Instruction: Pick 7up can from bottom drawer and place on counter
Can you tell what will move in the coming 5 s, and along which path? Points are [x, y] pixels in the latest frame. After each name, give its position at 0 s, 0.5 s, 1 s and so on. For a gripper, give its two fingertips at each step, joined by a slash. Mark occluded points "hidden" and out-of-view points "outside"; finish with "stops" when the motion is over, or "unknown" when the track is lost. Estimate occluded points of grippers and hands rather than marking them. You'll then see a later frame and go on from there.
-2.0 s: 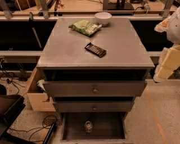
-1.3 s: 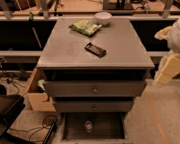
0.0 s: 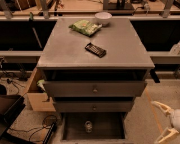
white gripper with cream fingers: [152, 103]/[155, 143] [149, 101]/[152, 142] [141, 102]/[139, 139] [130, 104]/[124, 137] [121, 107]/[112, 136] [117, 111]/[110, 138] [112, 113]/[105, 139] [104, 113]/[97, 138] [96, 114]/[89, 137] [92, 114]/[86, 136] [87, 116]/[83, 133]

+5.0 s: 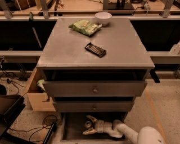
silver 7up can: [89, 127] [88, 127] [88, 127] [87, 128] [91, 127] [98, 128] [107, 127] [111, 125] [114, 124] [120, 115] [129, 100]
white gripper with cream fingers: [87, 116]/[83, 133] [85, 119]/[83, 131] [84, 121]/[82, 129] [83, 122]/[81, 130] [88, 120]/[85, 128] [95, 119]/[93, 127] [105, 116]/[102, 125] [108, 115]/[105, 123] [112, 113]/[109, 122] [118, 102]/[114, 111] [126, 86]/[122, 94]

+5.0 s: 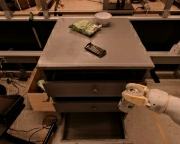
silver 7up can: [129, 100] [139, 80] [147, 62] [147, 59] [147, 48] [141, 38] [128, 38] [129, 36] [130, 35] [130, 35] [130, 38]
white gripper with cream fingers: [126, 86]/[122, 94] [137, 65]/[132, 72] [147, 46]/[140, 53] [146, 42]/[139, 50] [146, 32]/[139, 39] [140, 22]/[134, 28] [126, 25]/[122, 29] [127, 23]/[123, 28] [128, 22]/[124, 26] [129, 22]/[124, 27] [129, 25]/[123, 31]

